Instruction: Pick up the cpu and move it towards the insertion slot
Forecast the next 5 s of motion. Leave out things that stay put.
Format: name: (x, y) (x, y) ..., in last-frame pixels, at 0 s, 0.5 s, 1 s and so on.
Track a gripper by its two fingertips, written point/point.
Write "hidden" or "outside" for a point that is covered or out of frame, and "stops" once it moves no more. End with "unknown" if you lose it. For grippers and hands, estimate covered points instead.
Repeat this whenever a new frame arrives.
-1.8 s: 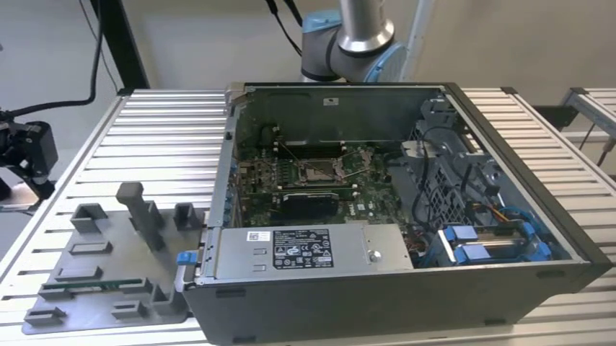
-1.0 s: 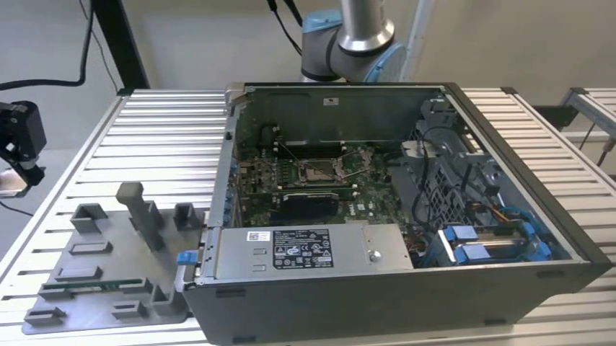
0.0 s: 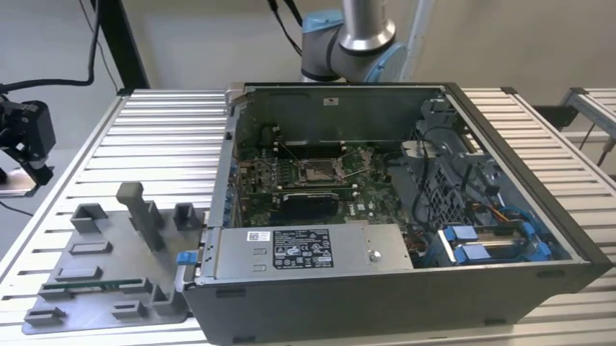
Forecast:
square silver CPU: (16, 184) (31, 182) (47, 181) (64, 179) (81, 178) (97, 177) (112, 176) (133, 174) (149, 173) (166, 172) (183, 170)
gripper: (32, 180)/(32, 180) (47, 179)/(47, 179) (63, 178)/(63, 178) (79, 177)/(79, 177) (95, 176)/(95, 176) (111, 174)/(111, 174) (128, 173)/(128, 173) (145, 172)/(145, 172) (161, 171)/(161, 171) (177, 170)/(177, 170) (194, 169)/(194, 169)

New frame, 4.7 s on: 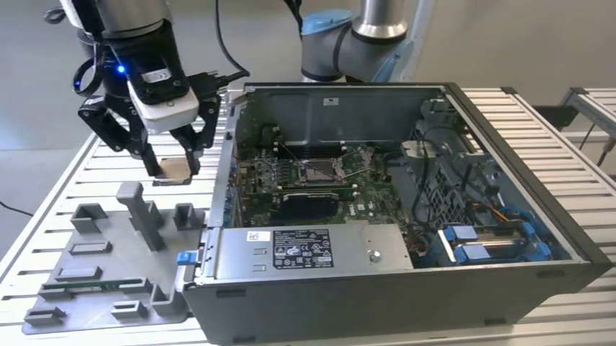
square silver CPU: (173, 171) (190, 170) (207, 169) (224, 168) (241, 167) (257, 166) (272, 165) (288, 165) (301, 163) (313, 162) (324, 161)
gripper: (184, 170)/(184, 170) (201, 169)/(201, 169) (216, 168)/(216, 168) (233, 167)/(233, 167) (249, 166)/(249, 166) (262, 166)/(262, 166) (277, 165)/(277, 165) (295, 165)/(295, 165) (312, 164)/(312, 164) (328, 162)/(328, 162) (343, 161)/(343, 161)

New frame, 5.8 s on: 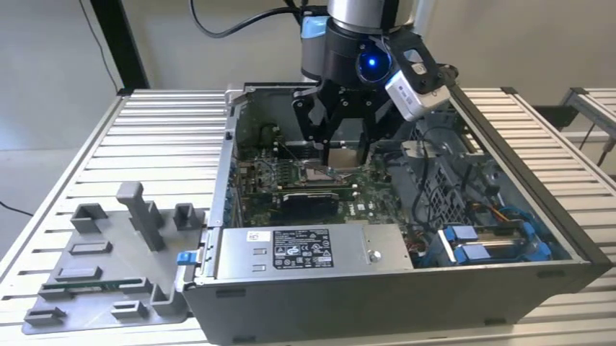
square silver CPU: (343, 160) (341, 157) (340, 154) (339, 152) (337, 148) (334, 144) (332, 140) (330, 135) (328, 130) (327, 124) (326, 119)
gripper: (347, 160)/(347, 160) (347, 159)/(347, 159) (346, 156)/(346, 156) (345, 153)/(345, 153) (342, 148)/(342, 148) (340, 144)/(340, 144) (337, 140)/(337, 140) (335, 135)/(335, 135) (333, 129)/(333, 129) (331, 124)/(331, 124) (330, 121)/(330, 121)

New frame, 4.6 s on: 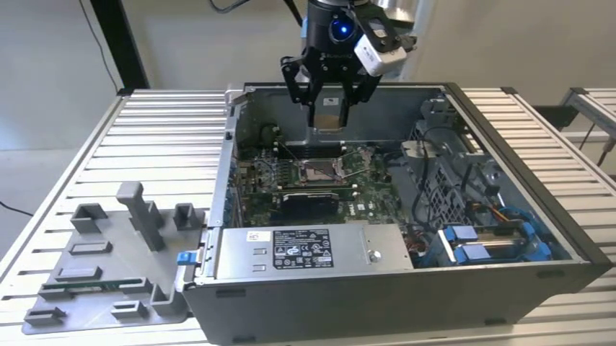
square silver CPU: (326, 123) (326, 119) (325, 115) (325, 112) (325, 110) (325, 109) (325, 108) (325, 107) (325, 106) stops
gripper: (331, 123)/(331, 123) (330, 120)/(330, 120) (329, 116)/(329, 116) (328, 113)/(328, 113) (329, 111)/(329, 111) (329, 110)/(329, 110) (329, 110)/(329, 110) (329, 109)/(329, 109) (329, 108)/(329, 108) stops

